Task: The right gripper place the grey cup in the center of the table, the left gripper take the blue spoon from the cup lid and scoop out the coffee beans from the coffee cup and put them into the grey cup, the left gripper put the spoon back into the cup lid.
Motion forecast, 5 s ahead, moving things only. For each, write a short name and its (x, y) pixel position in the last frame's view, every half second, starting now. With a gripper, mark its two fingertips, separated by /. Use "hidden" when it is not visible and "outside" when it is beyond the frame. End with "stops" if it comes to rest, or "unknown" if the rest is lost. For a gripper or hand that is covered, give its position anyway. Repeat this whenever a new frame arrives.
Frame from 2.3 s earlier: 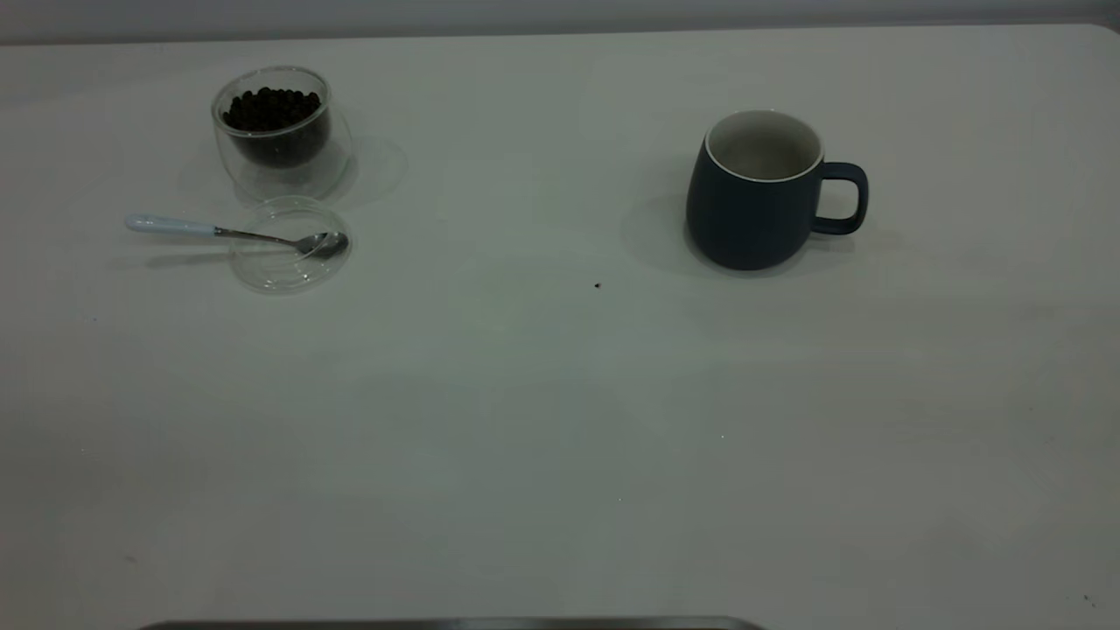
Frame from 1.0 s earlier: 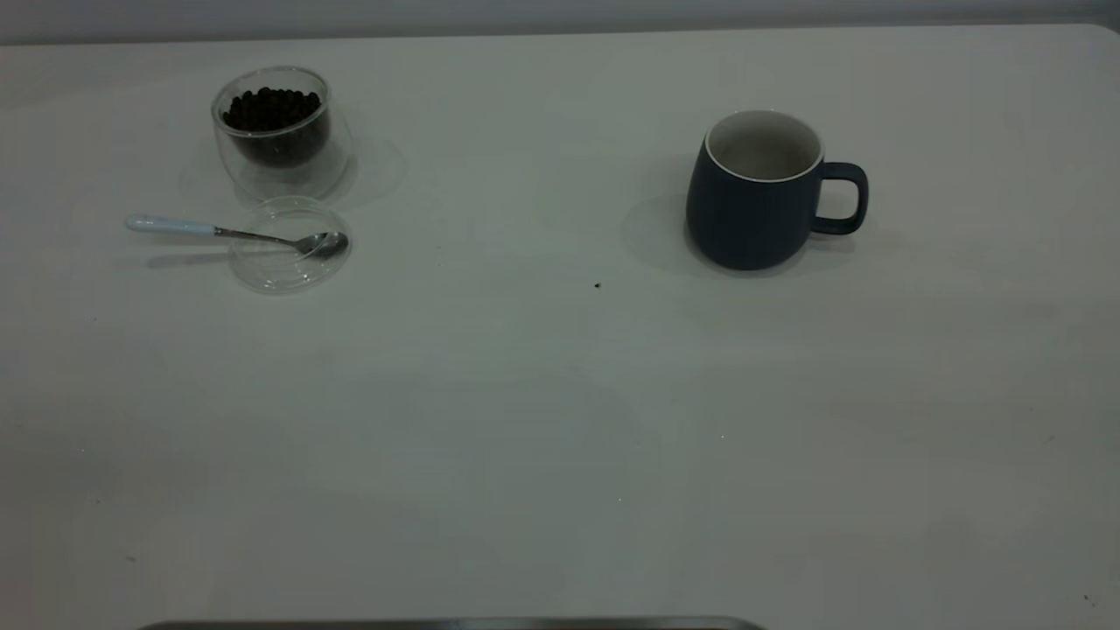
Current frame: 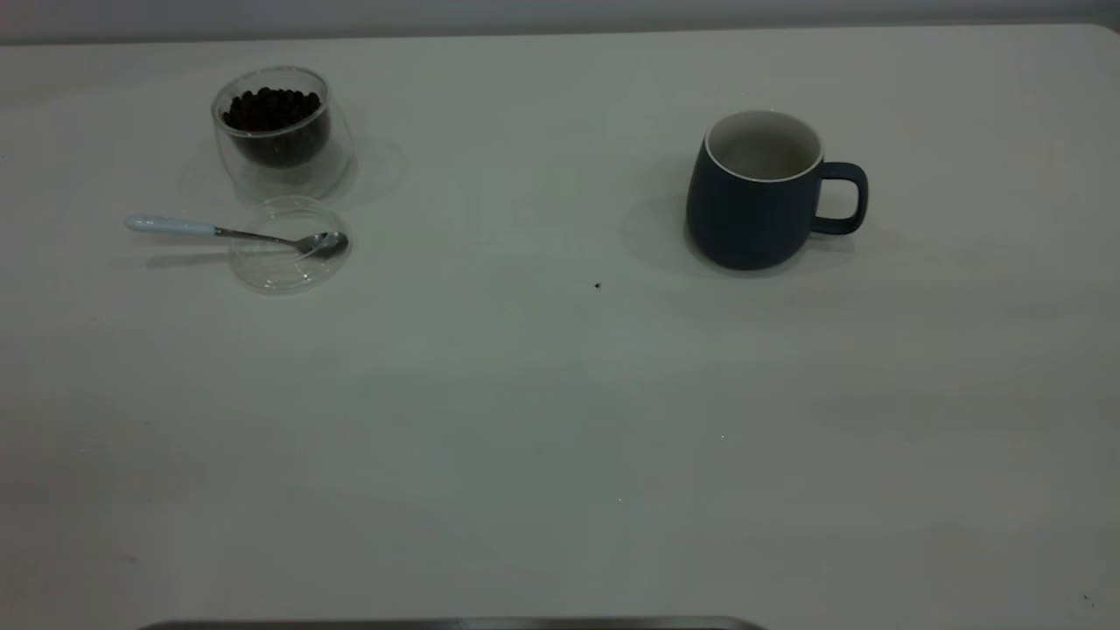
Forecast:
dark grey mug: (767, 189) (767, 189) (767, 189) (767, 189) (767, 189) (767, 189) (767, 189) (764, 189) (759, 188) (723, 184) (618, 185)
robot's right gripper: outside outside outside (1058, 84)/(1104, 93) (911, 87)/(945, 98) (889, 151)/(898, 123) (865, 172)/(870, 143) (858, 200)/(856, 168) (852, 188)/(855, 156) (785, 205)/(787, 173) (670, 200)/(673, 167)

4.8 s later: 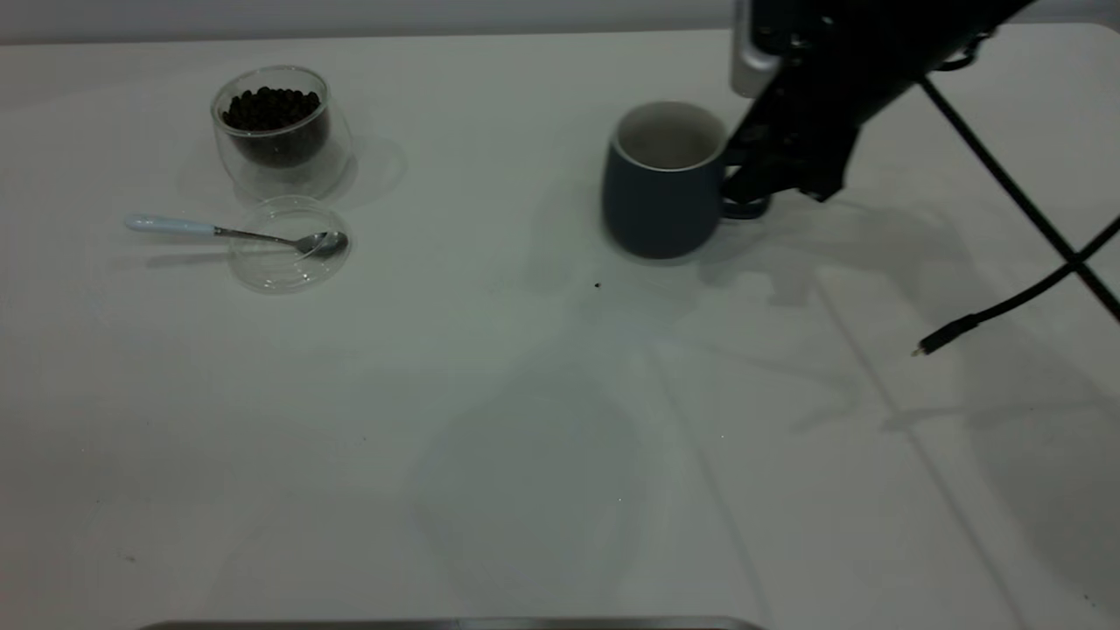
dark grey mug: (675, 178) (567, 190) (544, 186) stops
robot's right gripper: (734, 194)/(737, 161) (616, 195)/(621, 163) (606, 194)/(611, 162) (685, 83)/(689, 55) outside outside outside outside outside stops

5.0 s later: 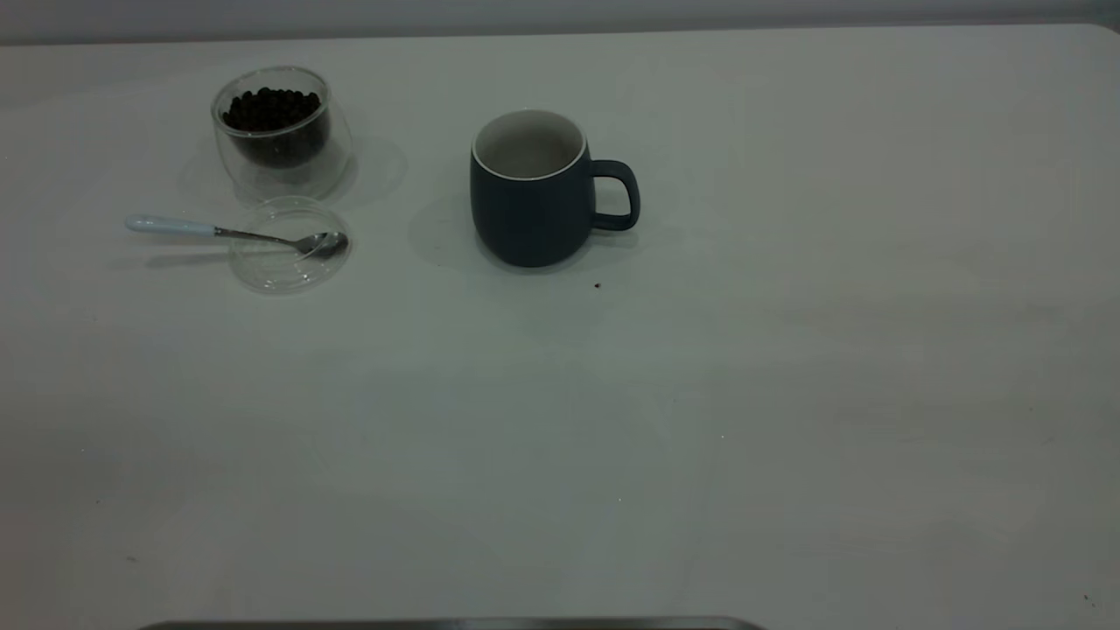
robot's left gripper: outside outside outside outside outside outside outside/(25, 159) (19, 172)/(55, 140) (122, 192)/(157, 173) (152, 224)/(189, 204) (157, 226)/(192, 204)

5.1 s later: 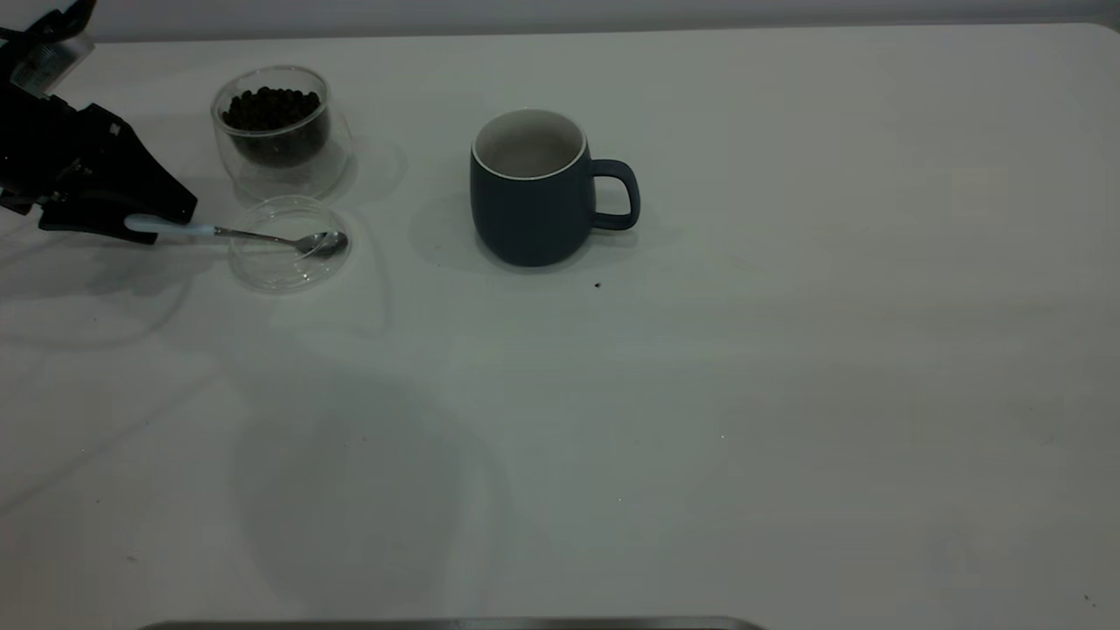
blue-handled spoon: (240, 234) (240, 234) (240, 234) (240, 234) (240, 234) (241, 234) (243, 227) (248, 209) (222, 98) (198, 24) (189, 57)
robot's left gripper: (157, 226)/(192, 204) (158, 229)/(193, 205) (159, 231)/(193, 205) (150, 238)/(187, 214) (163, 269)/(198, 242) (180, 242)/(210, 216) (184, 237)/(205, 219) (198, 207)/(204, 199) (176, 144)/(179, 136) outside (143, 64)/(148, 56)

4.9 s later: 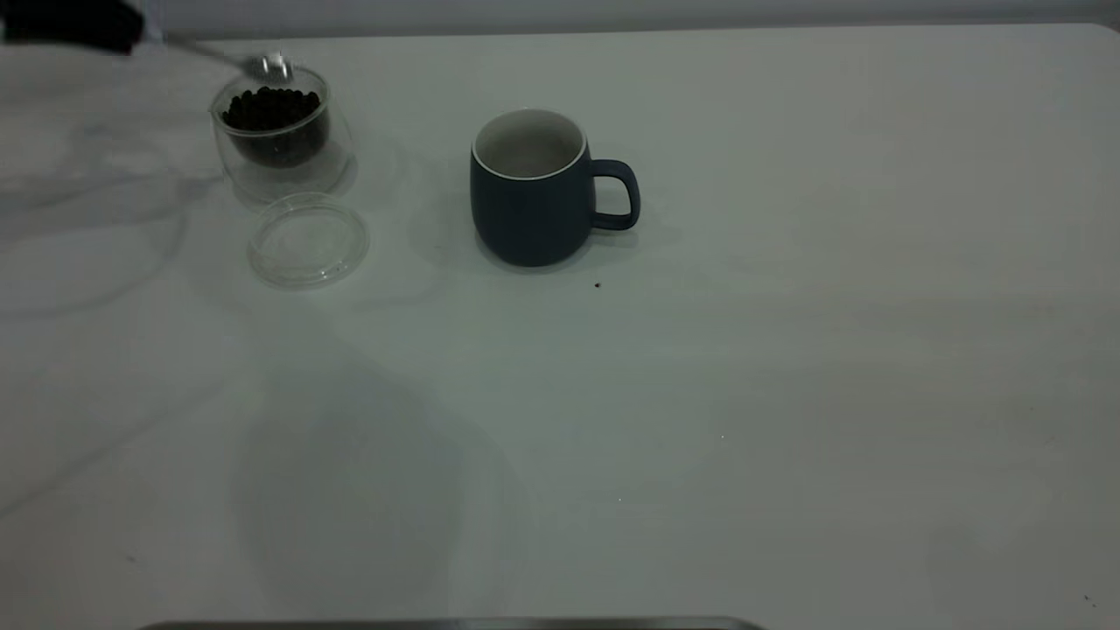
blue-handled spoon: (185, 45) (200, 93) (224, 112) (211, 109) (177, 107) (175, 97) (173, 87) (177, 79) (202, 77) (208, 52) (247, 34)
robot's left gripper: (131, 28)/(137, 20) (150, 84)/(156, 76) (178, 105)/(183, 96) (165, 104)/(170, 94) (132, 102)/(135, 92) (135, 83)/(137, 71) (115, 84)/(117, 72) (122, 78)/(123, 65) (156, 75)/(158, 62) (160, 62)/(162, 48) (191, 28)/(192, 14)

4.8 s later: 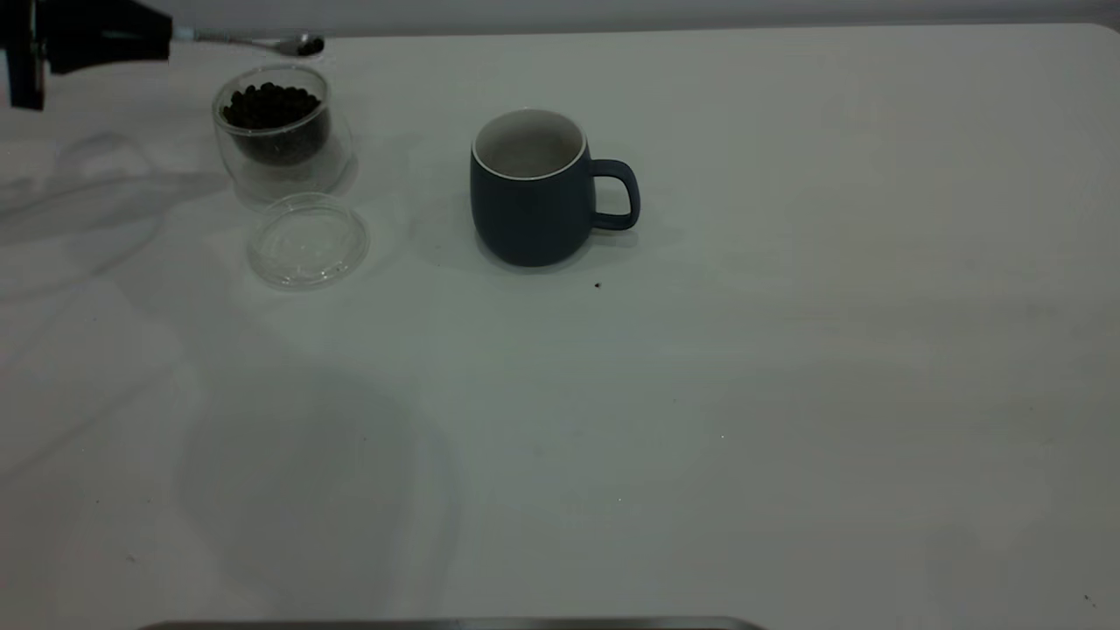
blue-handled spoon: (212, 37) (299, 30) (387, 41) (435, 66) (435, 92) (436, 91) hidden hidden hidden (115, 9) (124, 154)
robot's left gripper: (166, 41)/(168, 27) (259, 29)/(261, 15) (360, 39)/(364, 25) (397, 45)/(401, 32) (389, 83)/(394, 72) (390, 79)/(392, 76) (391, 51)/(391, 52) outside outside outside (38, 147)/(44, 136)

